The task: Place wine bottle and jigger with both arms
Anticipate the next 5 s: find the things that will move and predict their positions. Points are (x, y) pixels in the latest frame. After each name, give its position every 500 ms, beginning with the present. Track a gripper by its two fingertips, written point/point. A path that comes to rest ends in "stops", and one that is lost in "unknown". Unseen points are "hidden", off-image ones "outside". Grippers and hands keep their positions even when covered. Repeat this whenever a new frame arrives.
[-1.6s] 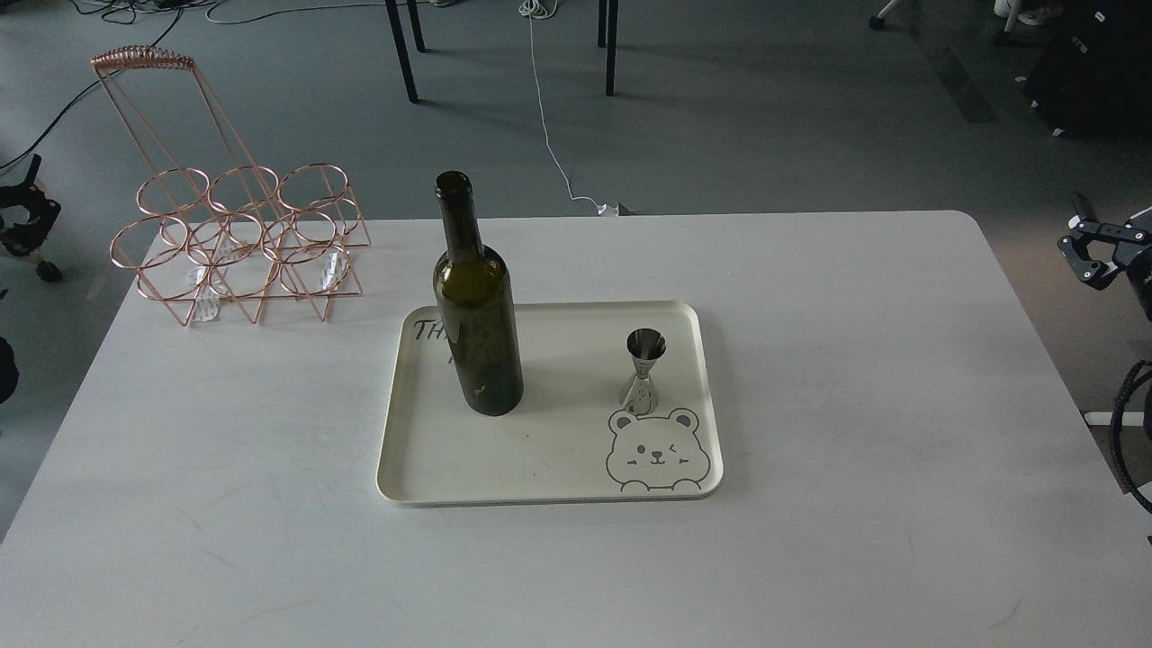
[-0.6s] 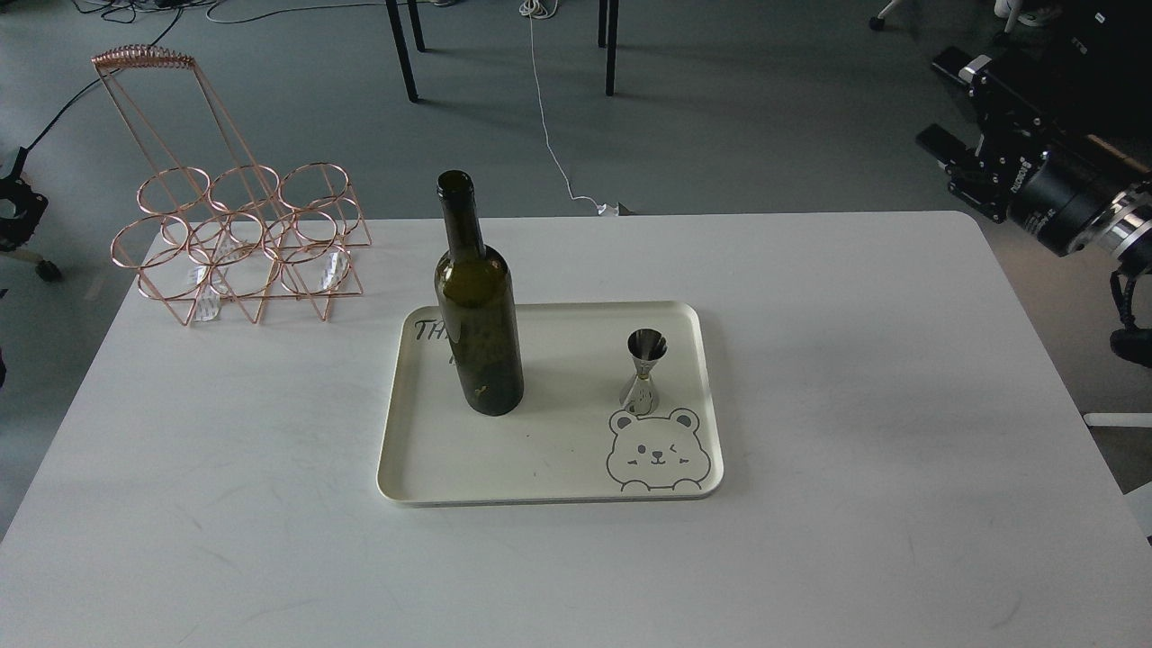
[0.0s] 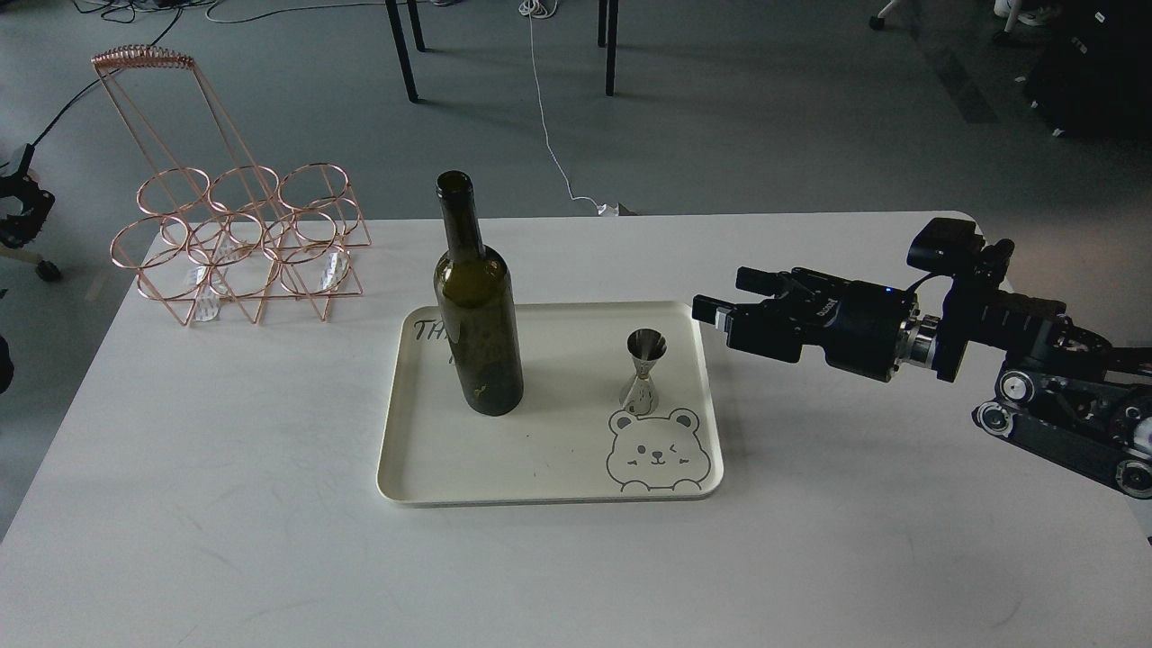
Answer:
steel jigger: (643, 371) (643, 371) (643, 371) (644, 370) (651, 366) (710, 330) (862, 301) (894, 333) (883, 346) (875, 348) (873, 351)
robot's left gripper: outside/(14, 143) outside/(12, 146) outside/(8, 147) outside/(4, 144) outside outside outside outside outside outside outside
robot's right gripper: (693, 318)/(732, 291) (673, 386)/(711, 346) (630, 382)/(661, 348) (616, 369)/(629, 352) (629, 365)/(633, 360) (679, 307)/(683, 302) (837, 243)/(842, 239) (884, 308)/(890, 306) (857, 319)/(877, 314) (852, 323)/(888, 313) (889, 331)/(942, 315)

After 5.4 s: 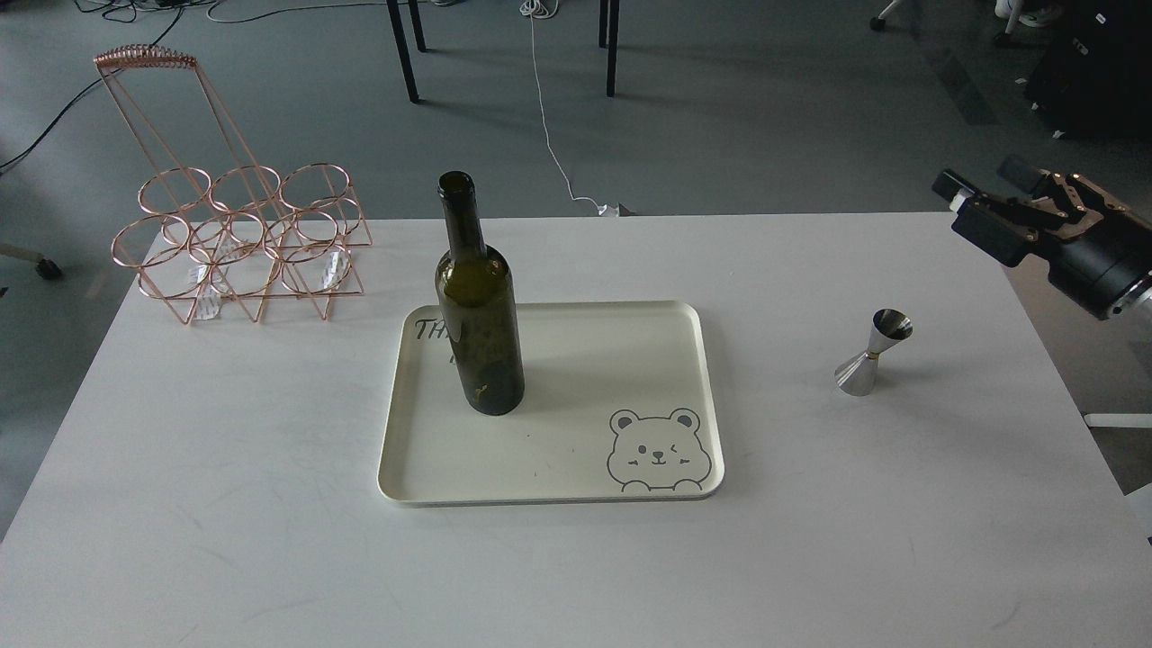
dark green wine bottle: (479, 313) (479, 313) (479, 313) (479, 313) (479, 313) (479, 313) (479, 313) (452, 275) (351, 162) (254, 114) (243, 131)
robot's left gripper: outside outside/(41, 54) (279, 149)/(237, 164) (421, 254)/(374, 208) (480, 249)/(438, 207) (499, 241)/(463, 206) (491, 226)/(476, 212) (464, 174)/(453, 163) (326, 11)/(310, 2) outside (209, 0)/outside
robot's right gripper: (948, 160)/(1008, 149) outside/(1073, 18) outside/(1126, 76) outside/(1138, 103) outside/(1142, 103) outside/(1145, 105) outside/(1147, 104) outside/(1150, 100) outside/(1150, 96) outside outside

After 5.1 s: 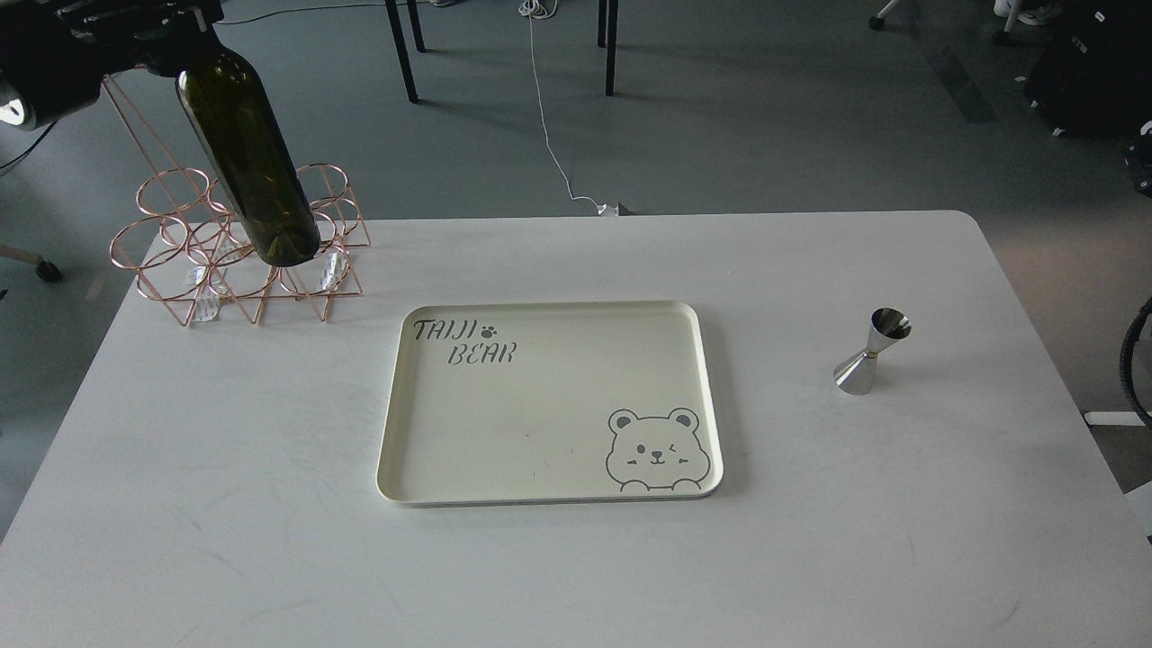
dark green wine bottle: (241, 133) (254, 120) (257, 126) (265, 125) (270, 128) (267, 127) (259, 122) (256, 123) (260, 137) (262, 155) (266, 168)
robot's left gripper: outside outside outside outside (244, 13)/(227, 8) (243, 7)/(226, 2) outside outside (233, 11)/(216, 6) (231, 42)/(214, 37) (233, 54)/(214, 49)

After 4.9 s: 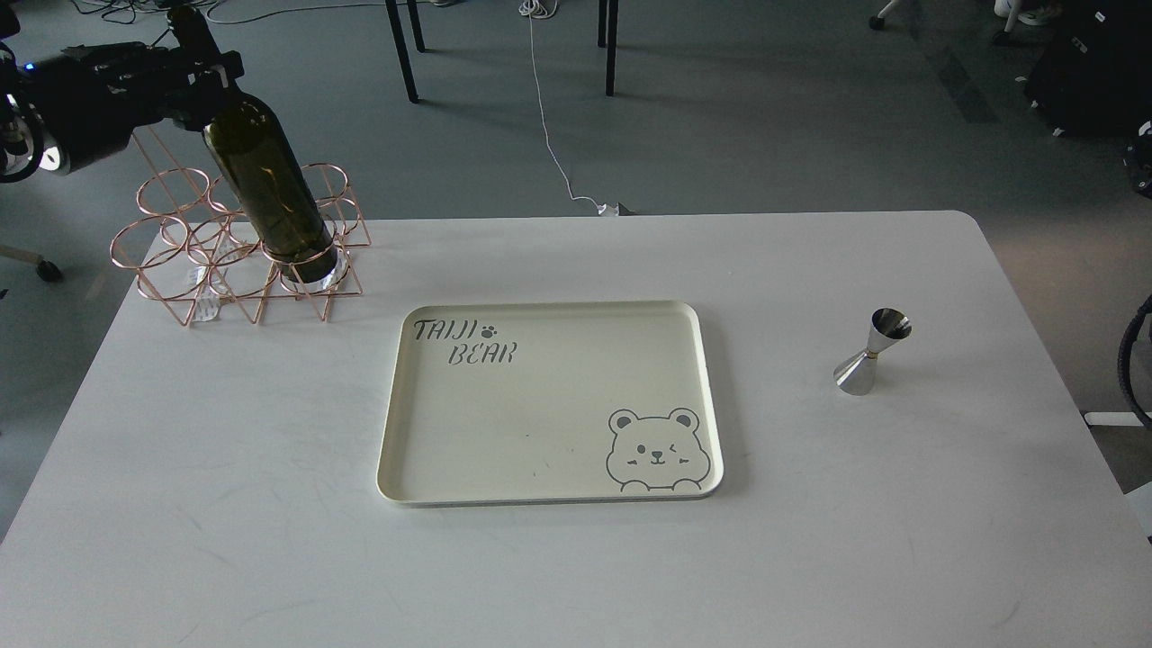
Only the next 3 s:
dark green wine bottle: (265, 166) (273, 180) (281, 194) (288, 205) stops
robot's left gripper: (231, 53)/(212, 48) (240, 82)/(221, 77) (252, 95)/(198, 85) outside outside outside outside
robot's right gripper: outside outside outside outside outside outside outside/(1123, 123)

